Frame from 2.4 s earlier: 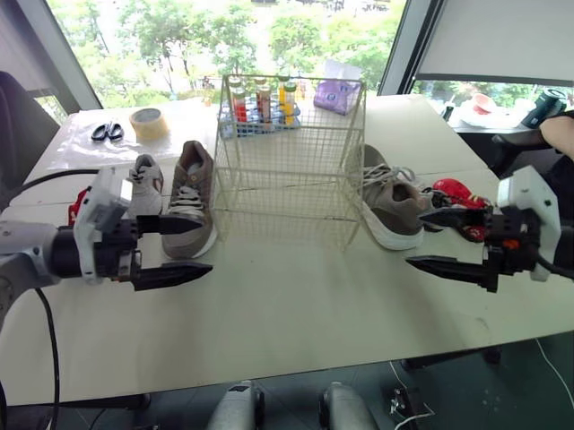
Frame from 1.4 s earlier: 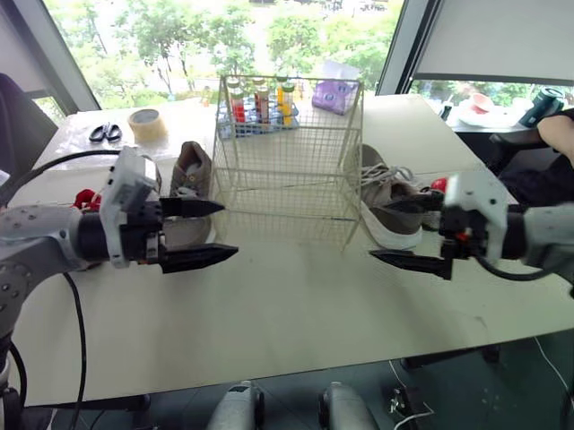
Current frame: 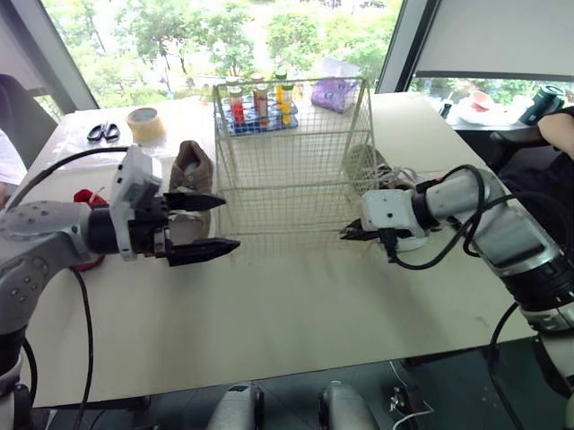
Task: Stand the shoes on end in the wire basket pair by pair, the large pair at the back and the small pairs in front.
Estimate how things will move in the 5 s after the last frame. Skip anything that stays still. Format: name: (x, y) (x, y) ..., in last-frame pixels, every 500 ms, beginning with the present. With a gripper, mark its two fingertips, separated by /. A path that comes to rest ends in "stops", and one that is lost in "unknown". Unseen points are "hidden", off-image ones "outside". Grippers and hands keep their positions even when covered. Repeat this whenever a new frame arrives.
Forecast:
cream wire basket: (293, 170) (287, 177) (283, 180) (286, 177) (291, 177) (292, 176) (289, 176) stops
large grey-brown sneaker: (385, 197) (384, 197) (383, 196) (386, 197) (392, 198) (394, 199) (395, 188) (421, 138) (447, 89) (429, 60) (320, 121)
left gripper: (227, 202)/(241, 243) (229, 199)/(243, 241) (233, 198)/(247, 240) (235, 197)/(249, 240) (237, 195)/(251, 238) (248, 192)/(260, 235) (252, 188)/(263, 231) (253, 176)/(265, 217) (255, 163)/(267, 203) (246, 139)/(259, 171) (216, 109)/(222, 121)
right gripper: (341, 230)/(340, 238) (340, 235)/(338, 243) (337, 237)/(336, 244) (343, 218)/(339, 231) (383, 141)/(365, 184) (447, 174)/(411, 195) (431, 182)/(417, 202) (460, 131)/(450, 153) (488, 81)/(482, 104) (483, 48)/(476, 73) (382, 104)/(376, 128)

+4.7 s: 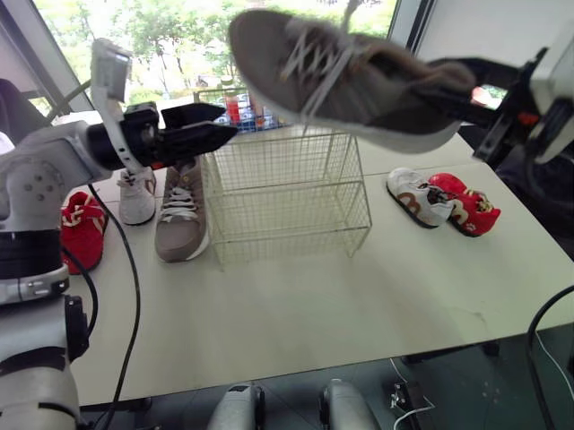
large grey-brown sneaker: (352, 82) (310, 131) (314, 118) (301, 108) (288, 98) (303, 88) (319, 85) (309, 91) (311, 85) (321, 71) (332, 57)
left gripper: (226, 110)/(239, 130) (207, 108)/(212, 118) (178, 104)/(188, 116) (189, 114)/(199, 120) (199, 123)/(209, 124) (217, 131)/(230, 127) (229, 139)/(244, 133) (226, 149)/(240, 144) (226, 154)/(239, 153) (227, 156)/(241, 160) (228, 158)/(242, 167)
right gripper: (426, 64)/(410, 90) (368, 114)/(365, 137) (373, 95)/(370, 121) (408, 64)/(390, 107) (443, 32)/(411, 94) (420, 59)/(396, 97) (376, 93)/(364, 97) (357, 79)/(345, 76) (351, 63)/(339, 61) (353, 47)/(343, 50) (355, 30)/(346, 39)

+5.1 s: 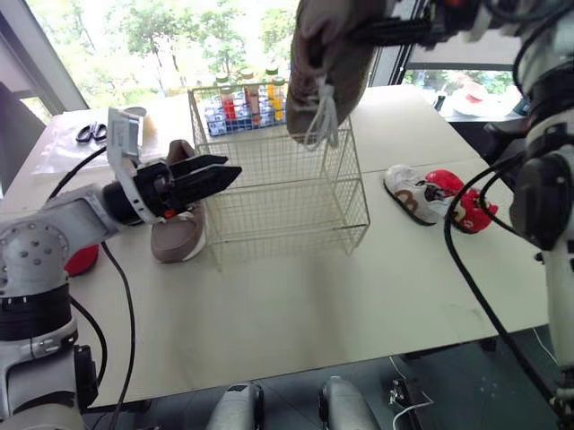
cream wire basket: (280, 175) (282, 173) (282, 173) (282, 173) (288, 171) (290, 171) (290, 171) (290, 171) (293, 169) stops
large grey-brown sneaker: (334, 54) (325, 72) (318, 94) (317, 103) (325, 104) (326, 104) (326, 104) (326, 105) (332, 101) stops
large grey-brown sneaker: (178, 202) (178, 202) (178, 202) (178, 202) (184, 200) (185, 200) (185, 199) (186, 198) (171, 138) (183, 28) (206, 25)
left gripper: (229, 159)/(242, 168) (226, 158)/(242, 169) (223, 155)/(241, 166) (174, 120)/(204, 125) (166, 134)/(188, 140) (163, 153)/(182, 165) (164, 164)/(180, 179) (180, 171)/(188, 186) (164, 124)/(171, 136) (165, 22)/(173, 25) (182, 24)/(194, 23)
right gripper: (355, 27)/(347, 37) (342, 56)/(335, 77) (356, 59)/(349, 113) (365, 80)/(358, 143) (321, 119)/(316, 185) (322, 128)/(312, 191) (327, 129)/(315, 191) (328, 125)/(315, 188) (330, 123)/(316, 185) (337, 117)/(320, 178) (339, 117)/(322, 177)

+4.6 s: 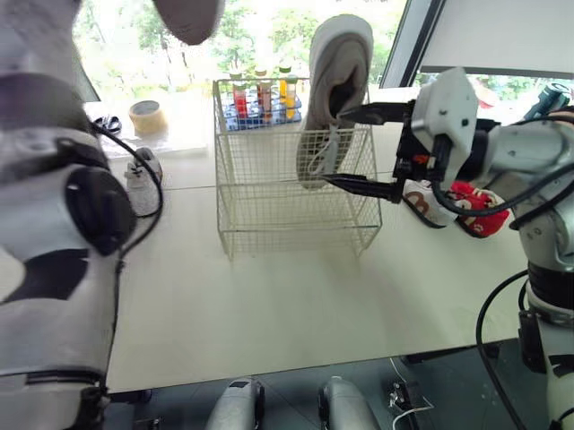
large grey-brown sneaker: (187, 4) (211, 30) (236, 56) (260, 86) (277, 108) (277, 110) (273, 110) (270, 111) stops
small white shoe with brown logo: (426, 198) (426, 198) (426, 198) (428, 199) (430, 201) (429, 200) (427, 199) (424, 199) (421, 198) (433, 173) (414, 99)
left gripper: (166, 0)/(175, 0) (187, 30)/(198, 29) (207, 59)/(222, 57) (225, 90)/(253, 95) (225, 108)/(269, 123) (219, 116)/(257, 133) (238, 147)/(264, 171) (258, 178)/(272, 210) (269, 194)/(277, 231) (265, 178)/(277, 211) (256, 131)/(270, 151)
right gripper: (338, 116)/(321, 176) (339, 117)/(322, 178) (340, 118)/(323, 179) (341, 120)/(324, 180) (341, 121)/(324, 181) (354, 131)/(337, 186) (386, 154)/(371, 195) (418, 176)/(405, 204) (436, 191)/(427, 210) (448, 169)/(442, 187) (433, 95)/(424, 123)

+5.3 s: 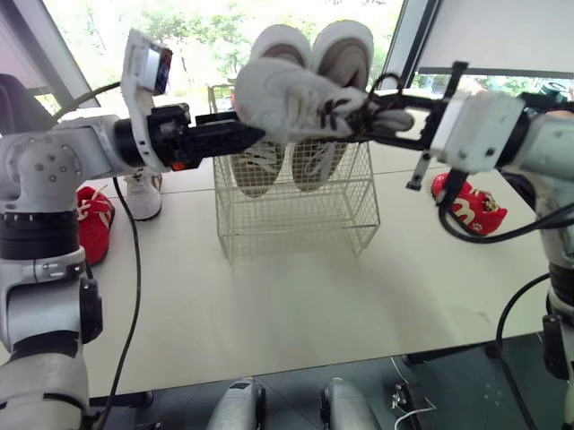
cream wire basket: (292, 173) (292, 173) (292, 173) (292, 173) (292, 173) (292, 173) (292, 173) (292, 173) (290, 173) (287, 172) (262, 189)
large grey-brown sneaker: (332, 106) (332, 106) (332, 106) (332, 106) (332, 106) (332, 106) (332, 106) (332, 106) (330, 105) (327, 104) (301, 119)
large grey-brown sneaker: (267, 111) (267, 111) (267, 111) (267, 111) (267, 111) (267, 111) (267, 111) (267, 111) (265, 111) (262, 110) (241, 117)
small white shoe with brown logo: (321, 103) (299, 141) (311, 120) (323, 100) (327, 85) (333, 82) (338, 107) (339, 148) (335, 167) (326, 169) (279, 189)
left gripper: (253, 116)/(266, 133) (254, 138)/(267, 142) (265, 130)/(279, 130) (275, 122)/(291, 119) (281, 113)/(297, 106) (275, 129)/(291, 131) (270, 144)/(287, 153) (267, 144)/(286, 156) (239, 137)/(264, 147) (195, 125)/(227, 131) (164, 118)/(197, 126)
right gripper: (357, 97)/(352, 133) (336, 125)/(328, 156) (343, 115)/(334, 133) (351, 105)/(339, 110) (358, 82)/(346, 84) (359, 71)/(348, 76) (356, 93)/(347, 106) (354, 130)/(346, 152) (348, 142)/(343, 179) (338, 138)/(337, 194) (330, 138)/(329, 204)

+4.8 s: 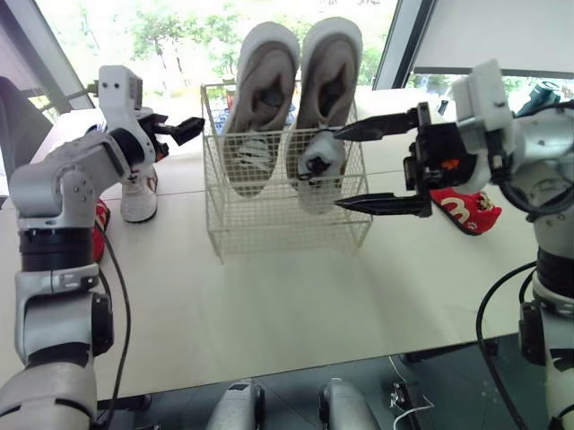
cream wire basket: (285, 172) (228, 215) (224, 212) (229, 215) (233, 217) (237, 216) (250, 206) (261, 198) (272, 190) (276, 188) (279, 187)
large grey-brown sneaker: (325, 103) (266, 143) (254, 136) (267, 146) (281, 155) (289, 154) (306, 142) (314, 128) (318, 115) (321, 113) (325, 114)
large grey-brown sneaker: (260, 109) (213, 128) (206, 124) (216, 127) (226, 131) (233, 130) (242, 128) (246, 125) (249, 122) (252, 122) (256, 121)
small white shoe with brown logo: (320, 171) (217, 216) (206, 204) (214, 210) (221, 216) (227, 216) (250, 209) (273, 200) (294, 189) (301, 187) (304, 187)
left gripper: (168, 117)/(205, 121) (158, 118)/(185, 133) (154, 119)/(180, 130) (138, 126)/(165, 137) (122, 134)/(150, 144) (135, 155)/(151, 160) (164, 185)/(180, 190) (183, 199)/(200, 206) (198, 208)/(216, 217) (197, 209)/(216, 217) (192, 208)/(211, 213)
right gripper: (333, 135)/(334, 202) (326, 143)/(323, 207) (327, 148)/(322, 209) (332, 162)/(319, 212) (336, 176)/(316, 214) (326, 197)/(303, 231) (341, 186)/(315, 215) (355, 169)/(329, 193) (368, 152)/(343, 173) (372, 149)/(347, 168) (374, 149)/(348, 168)

